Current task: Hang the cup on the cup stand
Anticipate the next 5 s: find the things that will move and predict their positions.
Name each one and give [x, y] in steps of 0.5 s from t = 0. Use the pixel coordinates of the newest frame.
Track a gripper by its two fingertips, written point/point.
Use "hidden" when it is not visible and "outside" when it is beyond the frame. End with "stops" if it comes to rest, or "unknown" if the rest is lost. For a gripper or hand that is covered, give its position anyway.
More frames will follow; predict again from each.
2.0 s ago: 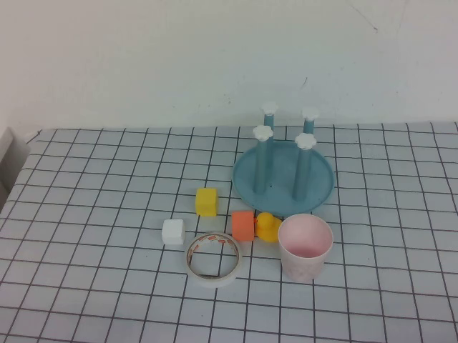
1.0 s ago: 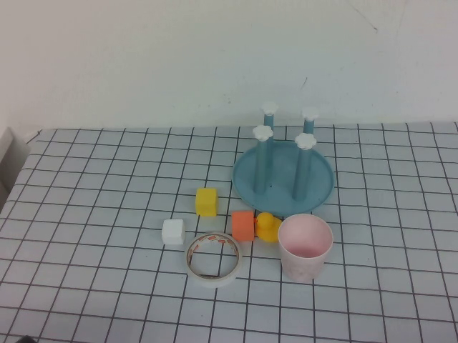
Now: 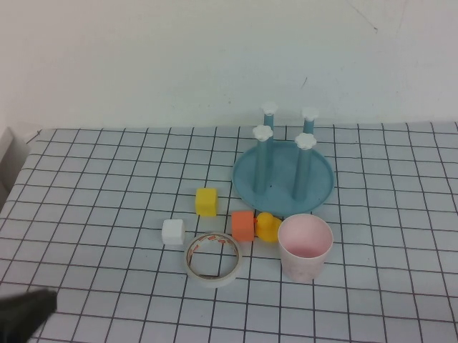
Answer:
pink cup: [305, 247] [305, 247] [305, 247] [304, 247] [296, 229] [278, 156] [264, 131] [251, 137] [246, 142] [245, 144] [245, 146]
robot's left gripper: [49, 299]/[49, 299] [133, 225]/[133, 225] [261, 223]/[263, 225] [276, 211]/[311, 235] [278, 245]/[284, 247] [277, 170]/[278, 171] [259, 127]/[261, 129] [225, 95]/[227, 97] [231, 112]/[233, 113] [234, 116]/[235, 117] [229, 113]/[231, 114]
robot's right gripper: outside outside outside outside outside outside outside [393, 272]/[392, 281] [326, 116]/[337, 152] [262, 100]/[272, 146] [227, 109]/[244, 152]

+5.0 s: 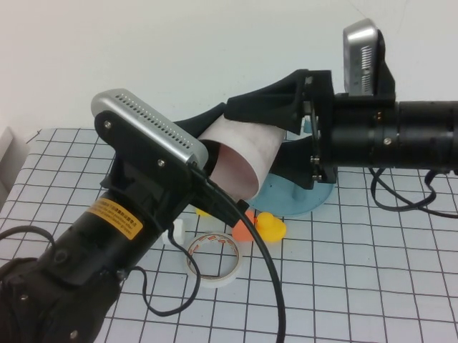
pink cup: [245, 146] [244, 147] [266, 61] [278, 62] [268, 64] [265, 74] [262, 79] [273, 114] [276, 127] stops
robot's left gripper: [229, 113]/[231, 114] [224, 111]/[240, 121] [185, 116]/[220, 138] [115, 256]/[116, 257] [74, 317]/[74, 318] [69, 325]/[69, 325] [70, 336]/[70, 337] [70, 339]/[70, 339] [57, 335]/[58, 335] [56, 331]/[56, 331] [55, 329]/[55, 330]
robot's right gripper: [227, 109]/[244, 152] [227, 112]/[245, 148] [249, 43]/[280, 48] [253, 65]/[287, 47] [242, 68]/[274, 53] [248, 72]/[282, 63] [239, 75]/[273, 64] [237, 76]/[272, 64] [246, 64]/[250, 63] [307, 30]/[308, 29] outside

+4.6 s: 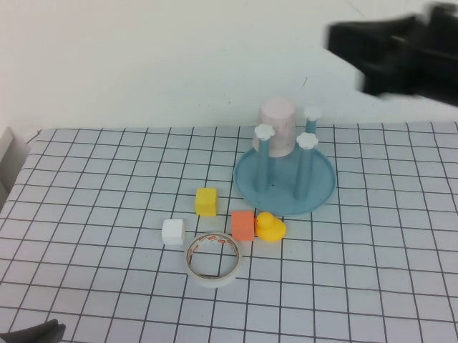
robot's left gripper: [55, 330]/[55, 330] [55, 329]/[55, 330] [55, 329]/[55, 329] [55, 329]/[55, 329] [55, 329]/[55, 329] [55, 329]/[55, 329] [55, 329]/[55, 329] [55, 329]/[55, 329] [46, 341]/[46, 341] outside outside
robot's right gripper: [337, 34]/[338, 34] outside outside outside outside outside outside stops

